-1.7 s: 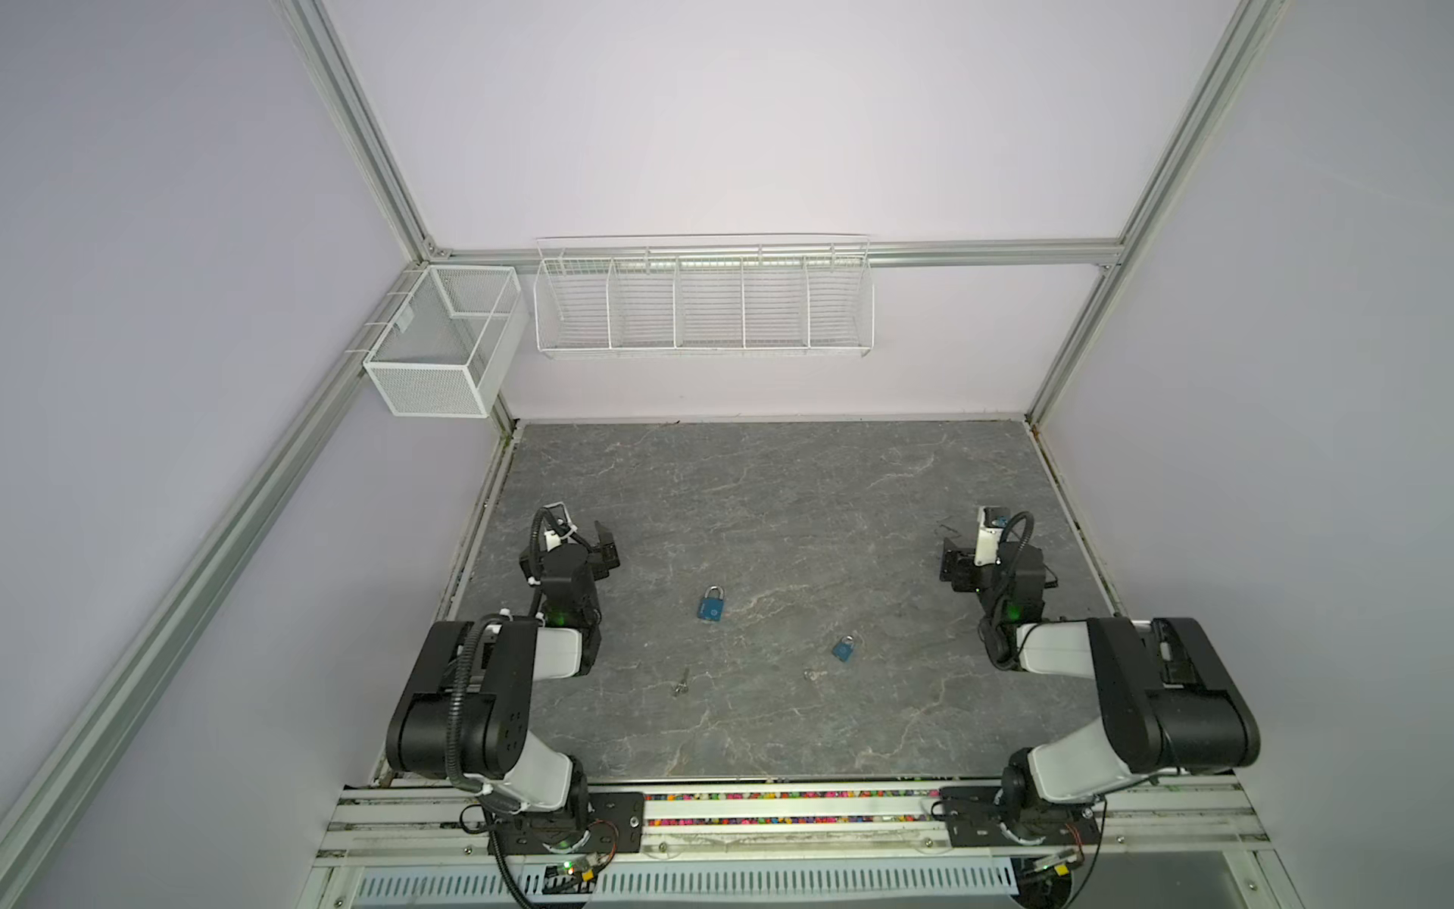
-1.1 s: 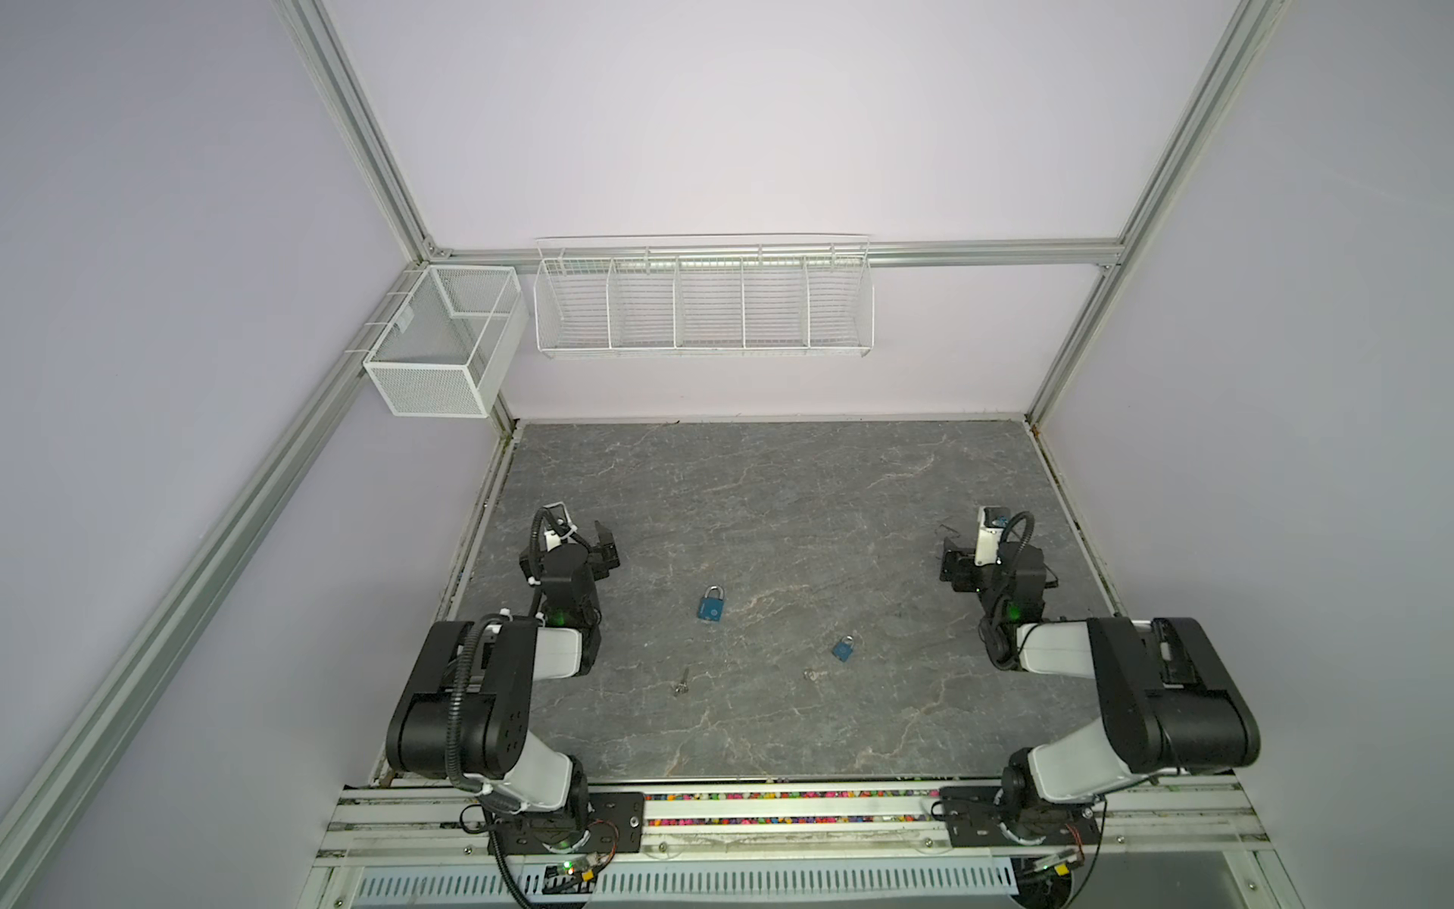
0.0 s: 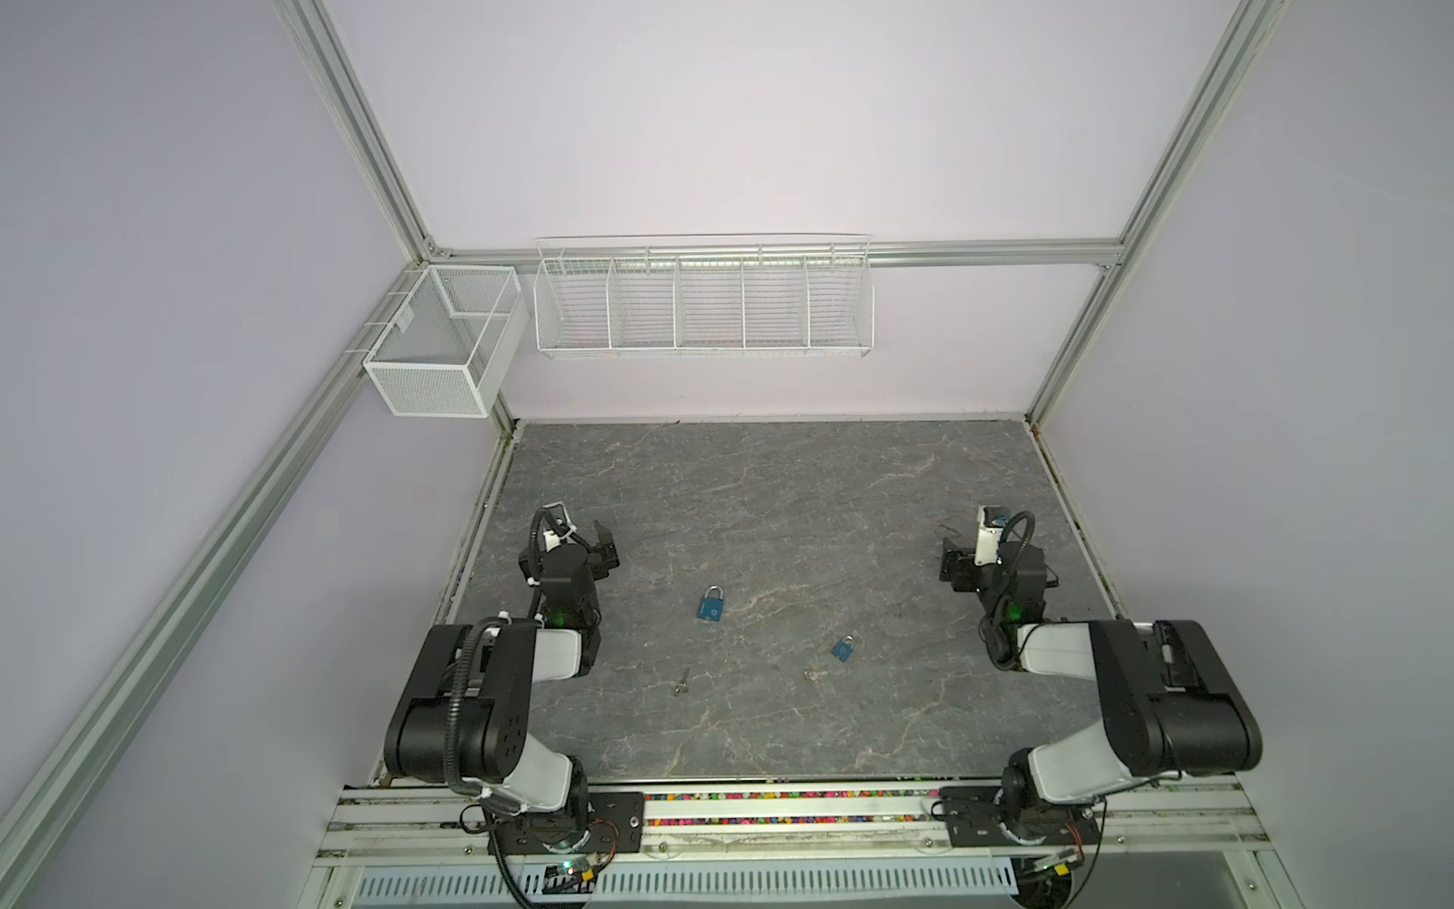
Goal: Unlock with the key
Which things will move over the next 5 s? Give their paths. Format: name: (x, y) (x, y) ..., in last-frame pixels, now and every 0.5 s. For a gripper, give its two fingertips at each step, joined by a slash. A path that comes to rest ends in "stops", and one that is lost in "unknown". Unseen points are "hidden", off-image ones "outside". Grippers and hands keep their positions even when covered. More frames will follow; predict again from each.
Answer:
left gripper: (563, 525)/(600, 523) (569, 519)/(602, 531) (575, 514)/(604, 540) (615, 534)/(639, 563) (679, 573)/(697, 595) (708, 579)/(723, 608) (711, 584)/(724, 615) stops
right gripper: (945, 541)/(977, 541) (950, 543)/(976, 532) (955, 545)/(975, 524) (917, 569)/(935, 543) (852, 609)/(870, 582) (820, 645)/(832, 615) (791, 670)/(802, 638) (769, 672)/(777, 637) (770, 671)/(771, 633) (788, 680)/(782, 642) (800, 688)/(788, 652)

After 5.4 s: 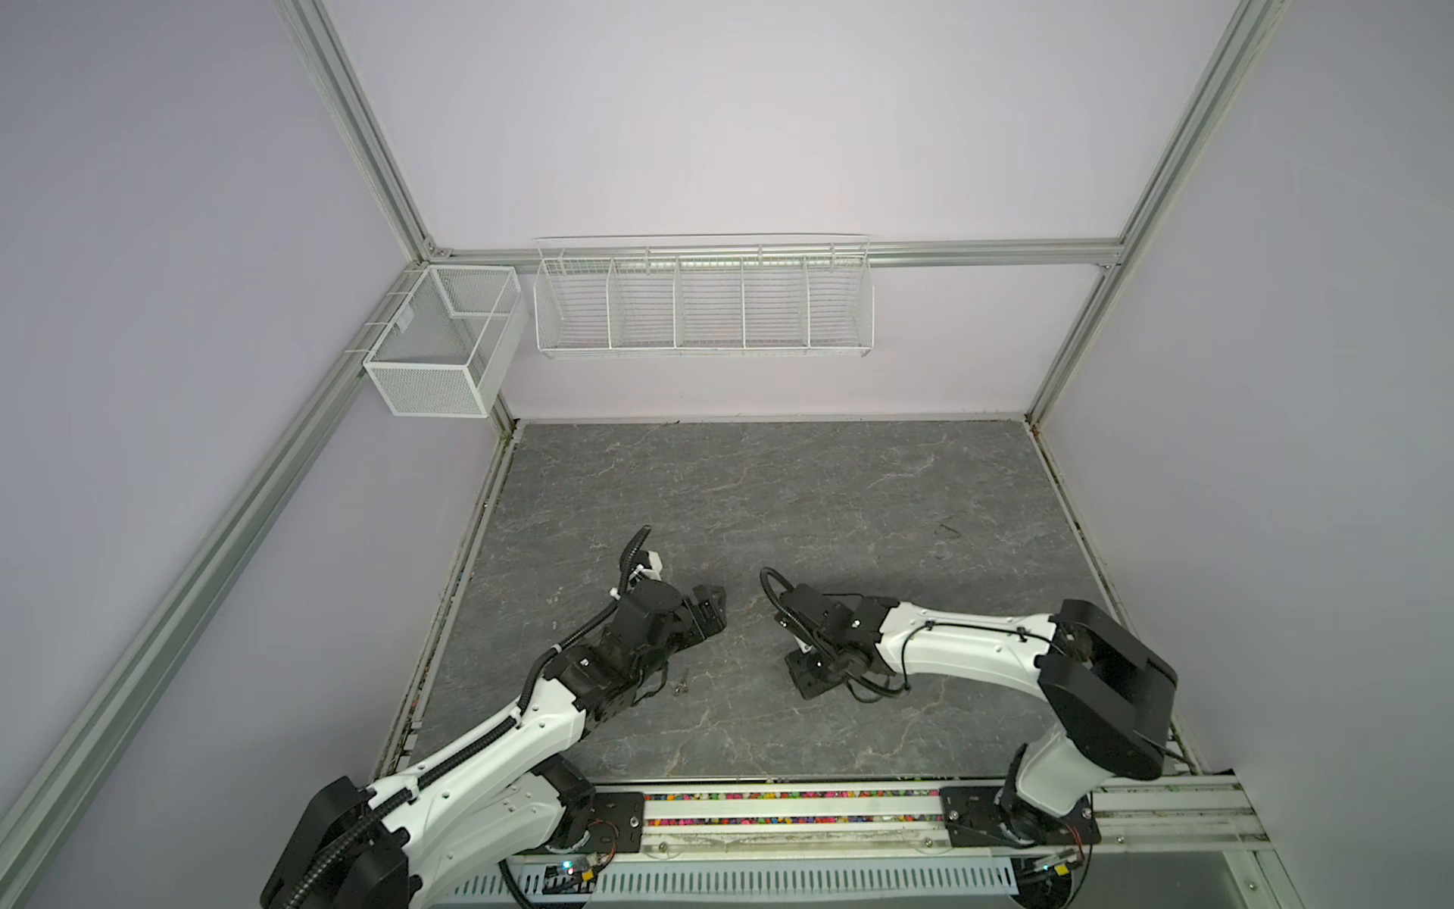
left gripper: (709, 586)/(727, 620) (709, 586)/(727, 620) (709, 585)/(726, 619) (710, 578)/(725, 612) (727, 563)/(736, 593) (770, 549)/(771, 569) (785, 533)/(779, 562) (784, 525)/(772, 573) (780, 534)/(773, 568) (777, 544)/(775, 560) (773, 540)/(770, 551)
right gripper: (804, 693)/(788, 659) (807, 695)/(791, 661) (808, 693)/(792, 661) (814, 683)/(800, 658) (823, 656)/(815, 637) (818, 614)/(814, 601) (796, 588)/(794, 580) (782, 577)/(780, 570) (785, 576)/(783, 569) stops

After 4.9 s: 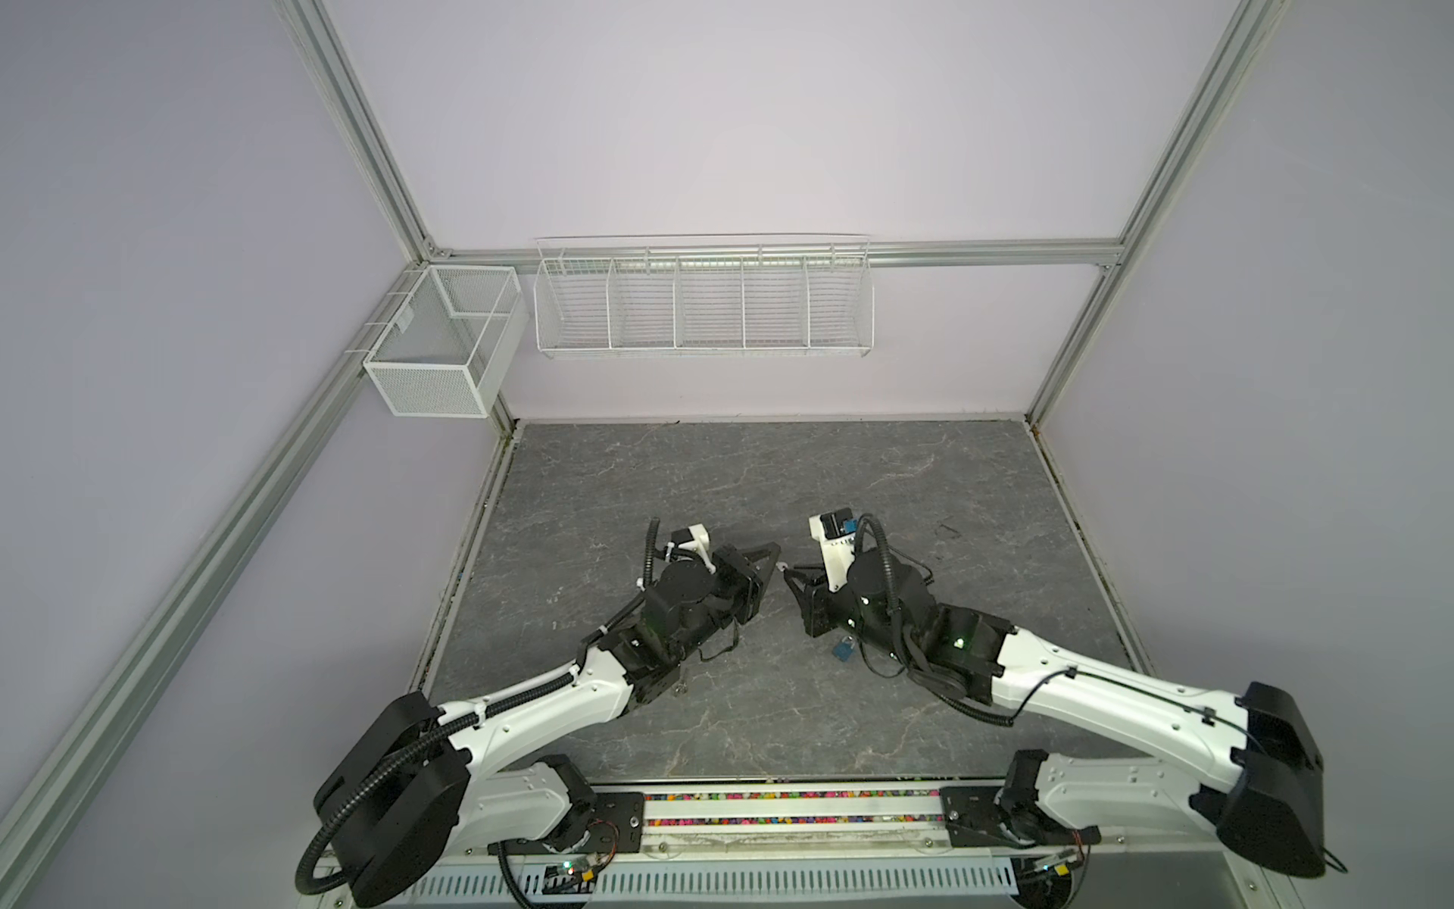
small silver key: (779, 566) (761, 545) (771, 536) (775, 530) (777, 527) (777, 525) (785, 521) (822, 514) (873, 560) (909, 585) (920, 591)
left gripper: (777, 545)/(775, 557) (761, 525)/(759, 536) (773, 509)/(768, 529) (782, 502)/(775, 523) (788, 498)/(777, 520) (788, 498)/(777, 518) (793, 496)/(788, 510) (793, 504)/(790, 515) (819, 566)/(817, 600) (863, 607)/(855, 642) (880, 635)/(872, 663)
right gripper: (786, 577)/(786, 568) (795, 559)/(795, 548) (782, 547)/(784, 538) (782, 536)/(784, 529) (780, 532)/(782, 525) (779, 530)/(782, 525) (788, 525)/(790, 519) (824, 525)/(827, 518) (876, 568)/(878, 561) (911, 590)/(914, 583) (924, 595)/(927, 589)

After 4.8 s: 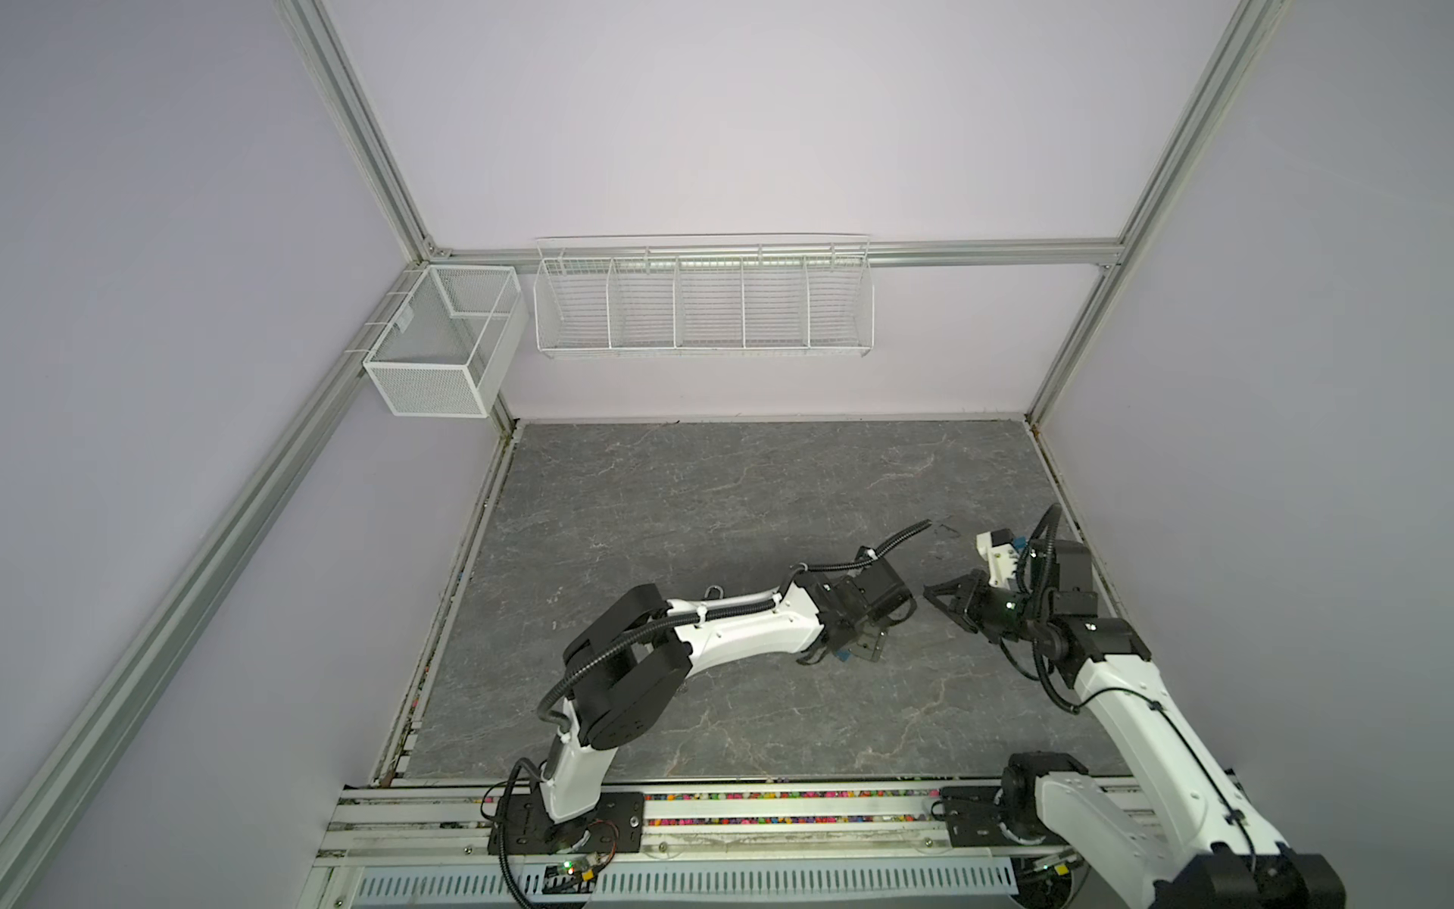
small silver key: (920, 591) hidden hidden hidden hidden hidden hidden hidden (871, 595) (833, 589) (812, 584)
left gripper: (886, 629)/(875, 659) (871, 641)/(867, 668) (864, 641)/(863, 669) (858, 641)/(860, 670) (855, 641)/(857, 668) (850, 643)/(853, 662) (850, 641)/(850, 659) (837, 599)/(833, 615) (826, 570)/(819, 585) (819, 564)/(812, 579) (816, 561)/(809, 575)
right gripper: (922, 595)/(925, 589) (927, 595)/(929, 589) (928, 595)/(930, 589) (929, 595)/(931, 589) (929, 595)/(931, 589) (929, 595)/(931, 589) (929, 595)/(931, 589) (905, 602)/(908, 596) (873, 604)/(875, 597) (836, 598)/(838, 592) (813, 593)/(816, 586)

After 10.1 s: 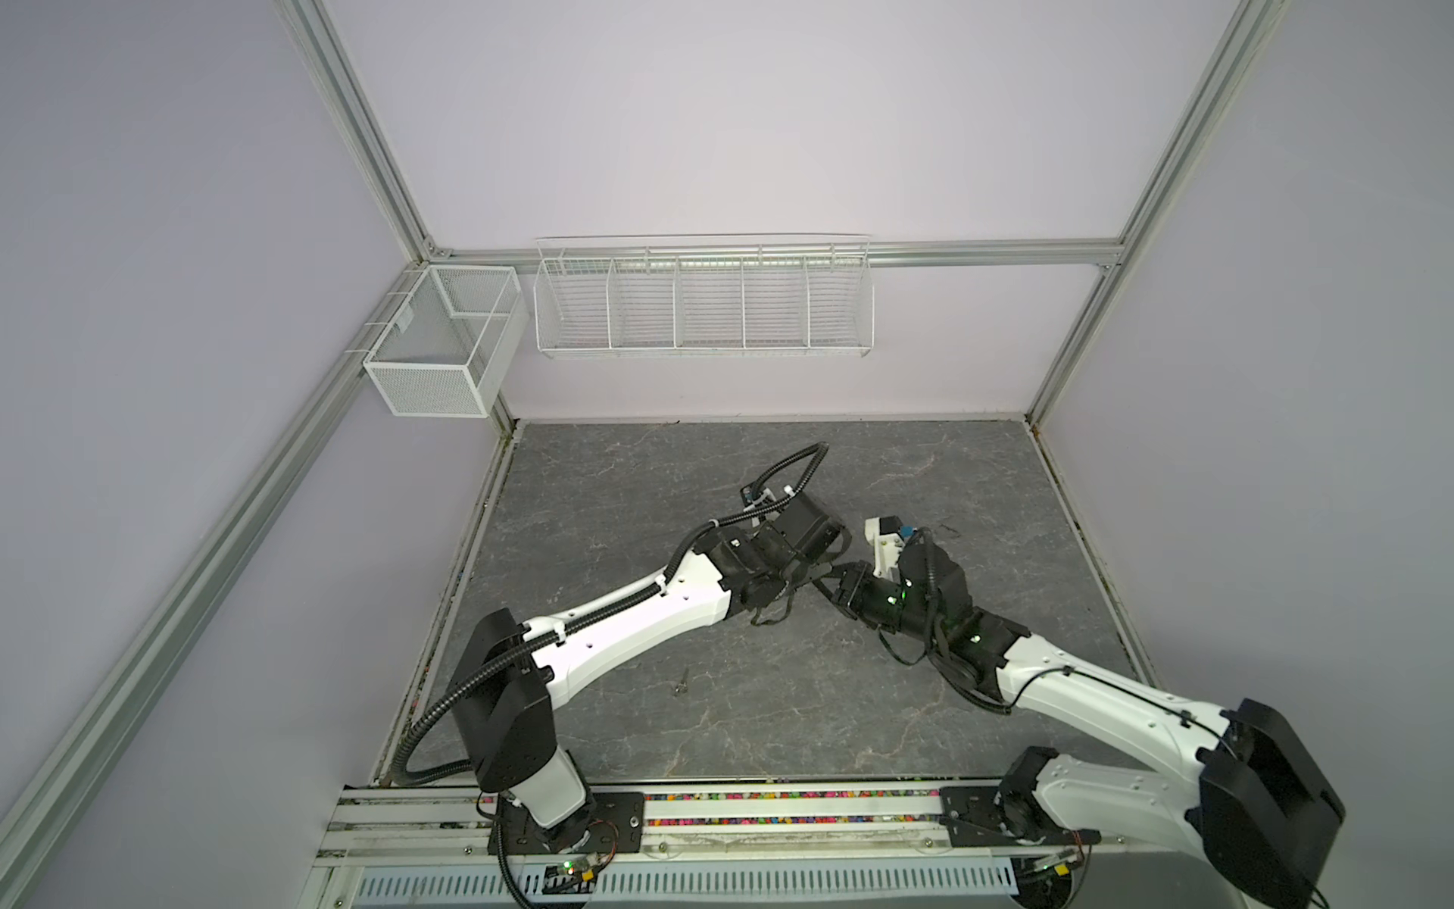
small silver key: (811, 573) (811, 573) (822, 568) (822, 564) (822, 559) (819, 561) (816, 558) (820, 558) (821, 555) (818, 544) (815, 534)
left gripper: (811, 559)/(804, 573) (811, 559)/(804, 573) (820, 554)/(813, 568) (820, 549)/(813, 562) (820, 543)/(813, 557) (820, 543)/(813, 557) (820, 541)/(813, 555) (823, 541)/(817, 554) (821, 537)/(817, 551) (813, 528)/(814, 541) (805, 519)/(812, 531)
right gripper: (811, 582)/(813, 575) (811, 582)/(813, 575) (822, 577)/(825, 570) (822, 573)/(826, 564) (822, 568)/(827, 557) (819, 570)/(824, 558) (818, 567)/(821, 556) (821, 567)/(825, 556) (821, 564)/(826, 553) (819, 552)/(822, 543) (817, 541)/(819, 533)

